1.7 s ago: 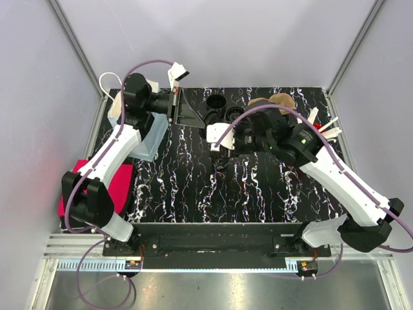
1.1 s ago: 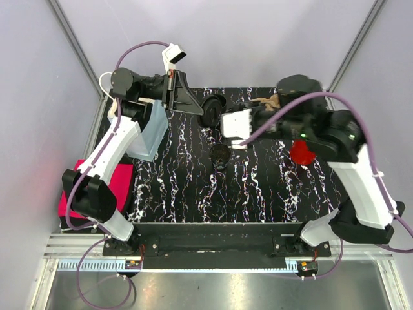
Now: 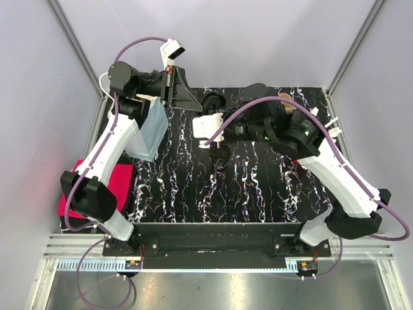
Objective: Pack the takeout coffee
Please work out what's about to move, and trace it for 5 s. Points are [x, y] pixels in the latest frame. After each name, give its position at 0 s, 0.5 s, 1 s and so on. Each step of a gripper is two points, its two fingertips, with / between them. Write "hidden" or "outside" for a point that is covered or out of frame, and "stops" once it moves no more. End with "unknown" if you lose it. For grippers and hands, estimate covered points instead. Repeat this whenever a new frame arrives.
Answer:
black cup lid: [210, 107] [208, 106] [208, 106] hidden [250, 145] [251, 156] [251, 161] [255, 160] [260, 165] [262, 167] [263, 168]
robot's left gripper: [204, 107]/[203, 107] [203, 106]/[203, 106] [201, 104]/[200, 104] [187, 92]/[181, 94] [194, 95]/[189, 96] [206, 103]/[196, 111] [197, 110]/[182, 128] [160, 89]/[157, 119] [152, 97]/[169, 106] [168, 117]/[185, 128] [185, 127]/[199, 139]
robot's right gripper: [212, 127]/[211, 117] [210, 123]/[210, 116] [209, 119]/[209, 119] [227, 131]/[227, 131] [246, 140]/[246, 140] [252, 166]/[252, 166] [249, 167]/[249, 167] [254, 166]/[254, 166] [259, 168]/[259, 168] [260, 169]/[260, 169] [259, 170]/[262, 164]

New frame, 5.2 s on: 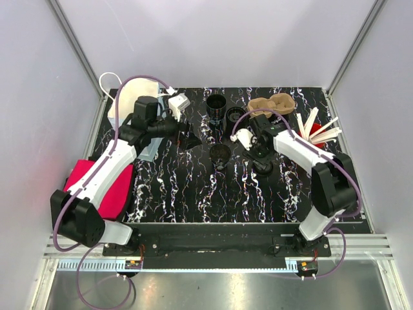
black coffee cup: [220, 157] [220, 157] [220, 157] [220, 157] [220, 157] [220, 157] [220, 157] [220, 158] [221, 160] [224, 165] [228, 170]
black cup lid: [263, 168] [263, 168] [263, 168] [263, 168] [264, 164] [265, 143] [266, 143] [266, 143] [266, 143] [266, 142] [262, 145]
robot's left gripper: [189, 129]/[202, 141] [194, 131]/[205, 143] [195, 131]/[205, 144] [196, 133]/[206, 145] [197, 136]/[207, 147] [203, 141]/[215, 150] [209, 138]/[219, 146] [212, 144]/[216, 148] [217, 150]/[217, 150] [222, 156]/[222, 156] [226, 159]/[230, 163]
robot's right gripper: [260, 168]/[263, 162] [259, 172]/[262, 166] [258, 172]/[261, 167] [259, 172]/[260, 171] [261, 166]/[261, 166] [262, 145]/[262, 145] stops

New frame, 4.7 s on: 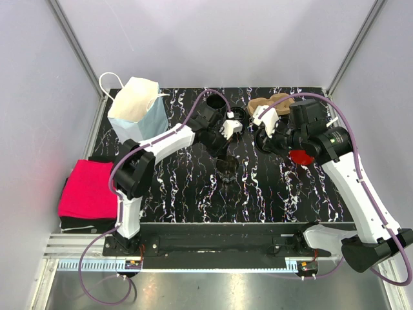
black cup lid: [265, 141] [261, 147] [257, 153] [243, 160] [232, 165] [231, 167] stops
robot's left gripper: [225, 159]/[225, 159] [225, 155]/[231, 162] [197, 137]/[210, 147] [195, 143]/[206, 150] [193, 144]/[205, 147] stops
robot's right gripper: [264, 147]/[264, 147] [264, 148]/[264, 148] [260, 159]/[260, 159] [243, 166]/[243, 166] [232, 169]/[232, 169] [230, 171]/[230, 171] stops

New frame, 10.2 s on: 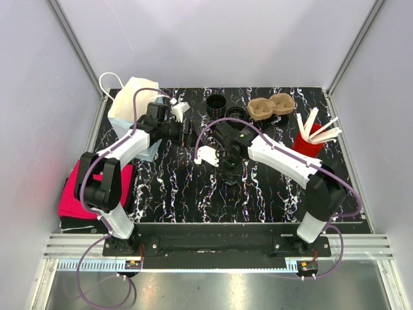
robot's left gripper: [192, 143]/[204, 145] [192, 143]/[204, 146] [214, 155]/[224, 160] [221, 159]/[230, 164] [223, 163]/[231, 167] [226, 164]/[232, 167] stops
robot's right gripper: [230, 177]/[231, 174] [229, 173]/[230, 163] [247, 161]/[253, 146] [248, 167]/[255, 154] [246, 168]/[253, 156] [245, 165]/[250, 159] [243, 163]/[245, 162] [243, 162]/[243, 161] [243, 163]/[243, 163] [242, 155]/[242, 154] [240, 157]/[242, 157]

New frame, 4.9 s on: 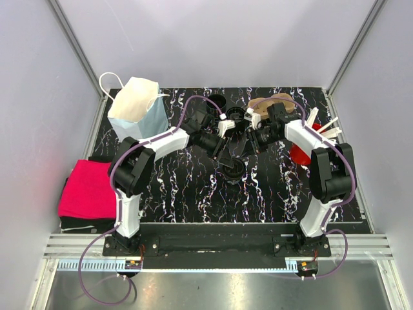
robot's right gripper: [241, 157]/[242, 157] [239, 158]/[241, 157] [239, 160]/[241, 159] [238, 160]/[239, 159] [237, 162]/[238, 161] [245, 160]/[249, 158] [245, 174]/[250, 171] [245, 176]/[249, 174] [244, 177]/[246, 176] [242, 178]/[244, 177] [241, 178]/[242, 177]

